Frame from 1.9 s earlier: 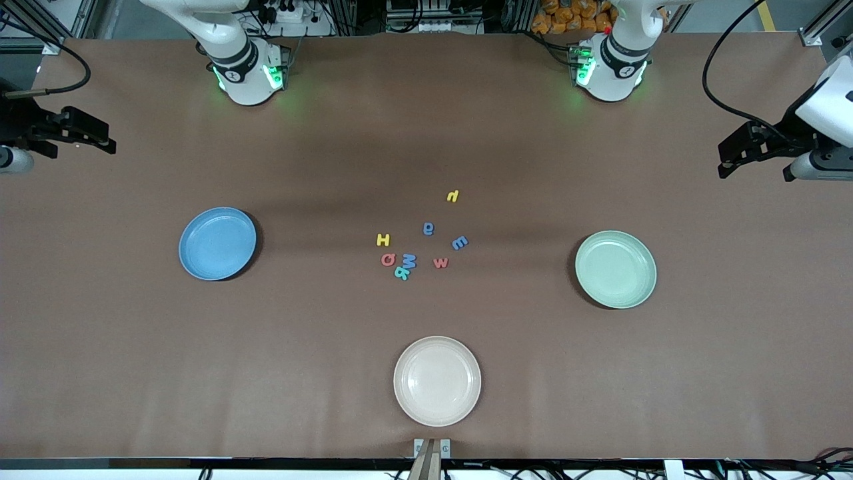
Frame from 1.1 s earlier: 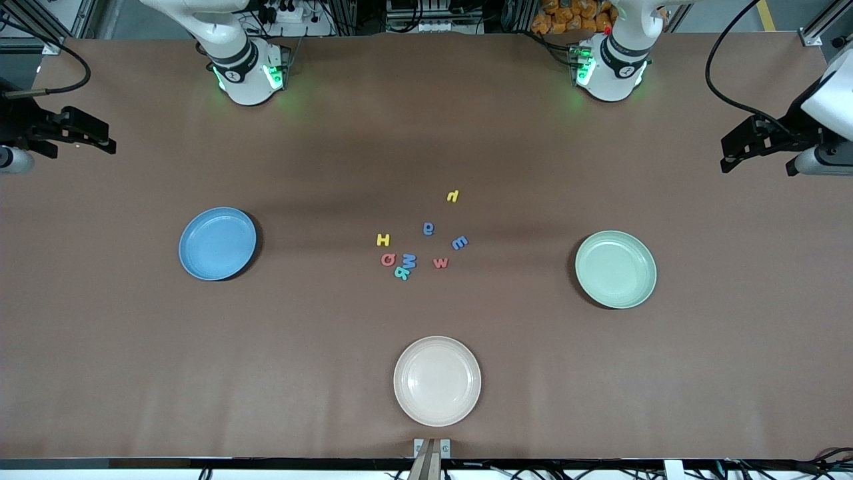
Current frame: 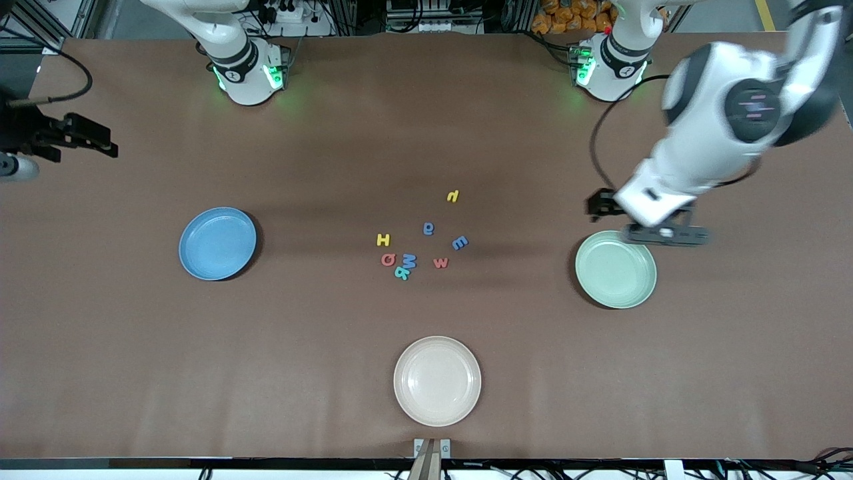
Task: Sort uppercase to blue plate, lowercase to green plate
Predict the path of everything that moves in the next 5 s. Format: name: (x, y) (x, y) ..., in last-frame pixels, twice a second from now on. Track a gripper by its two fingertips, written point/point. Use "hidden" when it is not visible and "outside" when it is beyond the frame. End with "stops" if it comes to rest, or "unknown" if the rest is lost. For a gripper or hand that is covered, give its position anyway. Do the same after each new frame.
robot's left gripper: (596, 219)/(642, 221) (526, 203)/(566, 209) (475, 192)/(511, 197) (445, 193)/(479, 199) (440, 191)/(472, 199) (442, 190)/(473, 199) (447, 193)/(464, 198) (453, 199)/(462, 201) (528, 245)/(538, 245) (619, 270)/(630, 269) (631, 270)/(642, 270)
robot's right gripper: (63, 157)/(116, 152) (152, 212)/(194, 208) (259, 216)/(298, 220) (313, 225)/(347, 233) (318, 228)/(352, 237) (319, 228)/(353, 237) (320, 229)/(354, 237) (323, 229)/(357, 238) (362, 229)/(394, 235) (365, 235)/(397, 234) (365, 238)/(392, 236)

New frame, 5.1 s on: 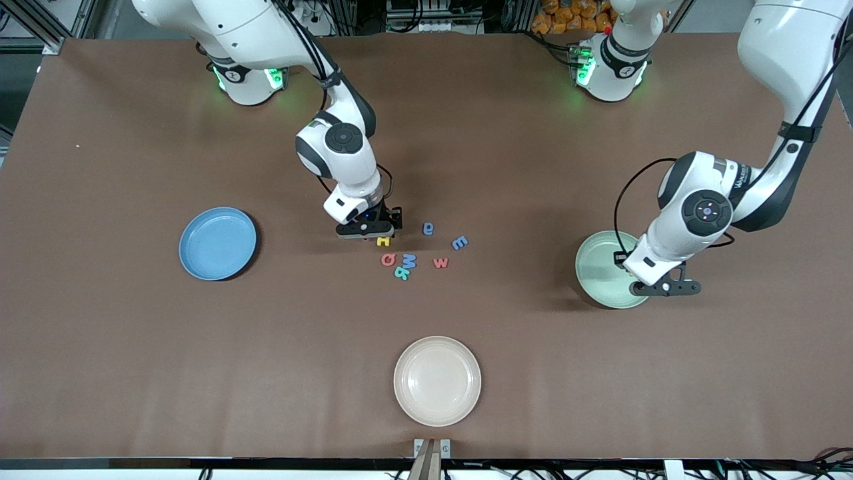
yellow uppercase letter H: (382, 240) (382, 240) hidden hidden hidden hidden hidden hidden hidden hidden (227, 249)
robot's left gripper: (629, 269)/(639, 269) (615, 266)/(640, 266) (612, 271)/(650, 270) (606, 274)/(645, 273) (604, 275)/(642, 276) (559, 276)/(596, 275) (479, 248)/(514, 246) (432, 238)/(466, 232) (422, 240)/(455, 234) (415, 237)/(449, 232) (412, 226)/(446, 229)
robot's right gripper: (366, 238)/(392, 236) (371, 241)/(394, 240) (375, 242)/(391, 241) (377, 243)/(388, 243) (347, 262)/(360, 261) (257, 266)/(270, 262) (219, 248)/(232, 244) (209, 249)/(227, 243) (231, 249)/(253, 243) (279, 246)/(299, 245) (300, 248)/(320, 251)

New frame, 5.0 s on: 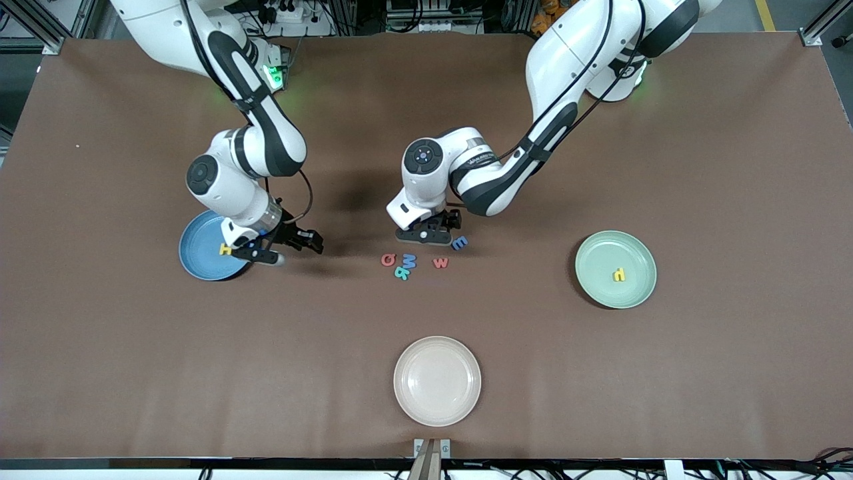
robot's left gripper: (412, 226)/(446, 229) (416, 226)/(449, 230) (420, 226)/(444, 230) (425, 228)/(435, 229) (478, 252)/(489, 251) (582, 259)/(593, 257) (624, 254)/(634, 252) (614, 252)/(631, 250) (602, 254)/(639, 249) (602, 261)/(639, 255) (603, 261)/(640, 255)
robot's right gripper: (300, 248)/(320, 251) (297, 255)/(318, 253) (296, 255)/(317, 254) (297, 255)/(317, 253) (322, 255)/(342, 252) (377, 253)/(397, 250) (382, 267)/(400, 264) (380, 269)/(398, 264) stops

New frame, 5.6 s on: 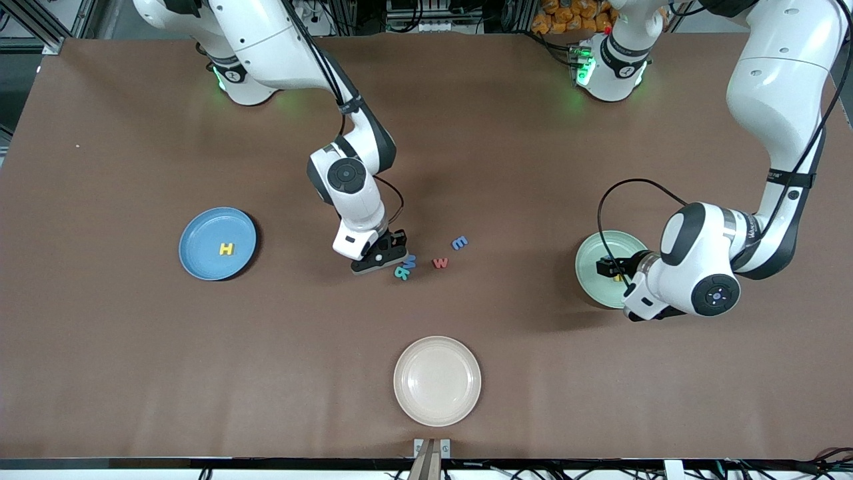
robot's left gripper: (604, 262)/(641, 256) (604, 262)/(641, 256) (606, 263)/(643, 256) (605, 263)/(642, 256) (606, 263)/(643, 256) (606, 263)/(643, 256) (604, 264)/(641, 258) (572, 272)/(609, 264) (498, 256)/(534, 249) (451, 246)/(484, 234) (450, 257)/(480, 240)
robot's right gripper: (375, 266)/(393, 260) (378, 263)/(396, 258) (379, 264)/(396, 259) (382, 265)/(394, 261) (381, 266)/(395, 262) (382, 266)/(395, 262) (373, 268)/(385, 264) (308, 278)/(321, 272) (232, 270)/(245, 262) (206, 254)/(219, 247) (202, 252)/(221, 241)

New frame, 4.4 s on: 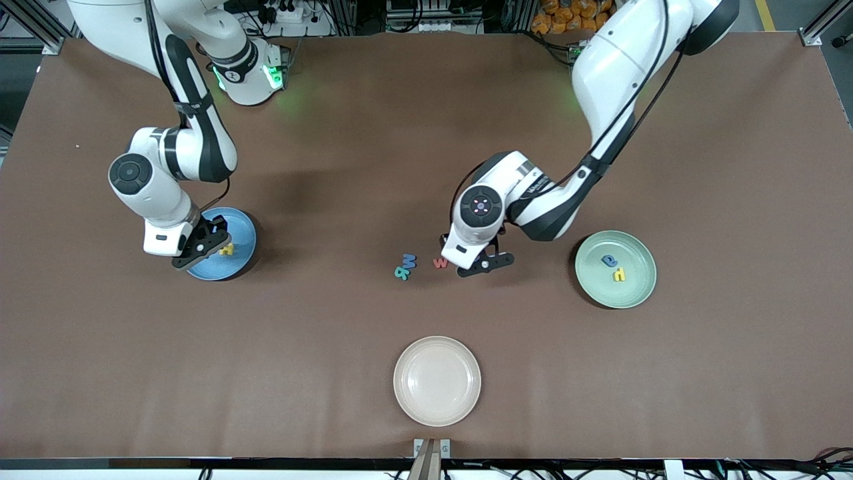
robot's left gripper: (454, 245)/(487, 235) (452, 255)/(482, 239) (446, 259)/(474, 241) (450, 258)/(478, 239) (449, 253)/(476, 235) (448, 252)/(476, 234) (450, 249)/(469, 237) (453, 247)/(465, 238) (499, 267)/(510, 257) (575, 272)/(589, 263) (618, 267)/(636, 257)
robot's right gripper: (206, 255)/(218, 247) (203, 252)/(221, 242) (206, 249)/(227, 238) (209, 248)/(231, 237) (212, 247)/(234, 237) (214, 244)/(235, 235) (234, 244)/(256, 239) (270, 241)/(291, 241) (311, 243)/(332, 244) (367, 249)/(394, 239) (377, 272)/(398, 255)

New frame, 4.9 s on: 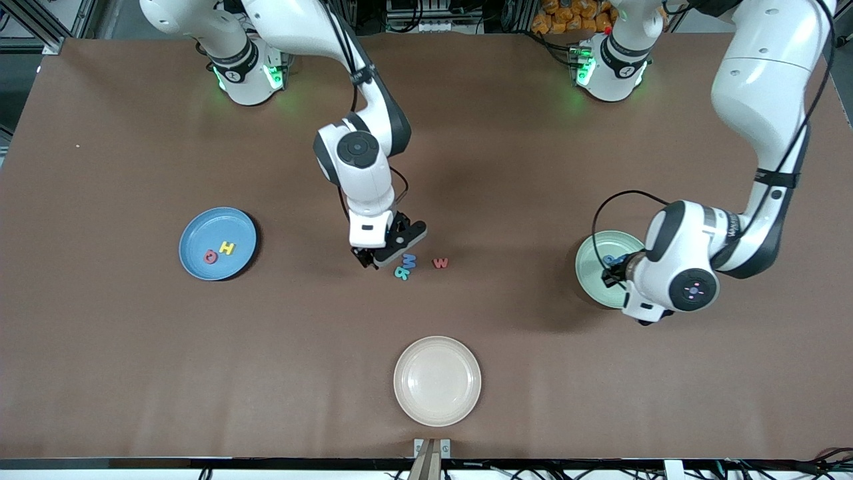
robot's left gripper: (613, 267)/(627, 258) (625, 276)/(658, 258) (614, 289)/(647, 272) (598, 292)/(632, 276) (597, 294)/(631, 278) (596, 294)/(630, 278) (596, 294)/(629, 278) (596, 294)/(630, 278) (596, 294)/(630, 278) (596, 294)/(630, 279) (583, 293)/(617, 277)
robot's right gripper: (376, 267)/(398, 251) (379, 278)/(398, 262) (386, 276)/(404, 263) (373, 279)/(397, 275) (377, 273)/(398, 283) (392, 266)/(412, 277) (389, 271)/(409, 281) (393, 272)/(410, 280) (394, 273)/(408, 279) (390, 273)/(403, 278) (340, 280)/(355, 282)

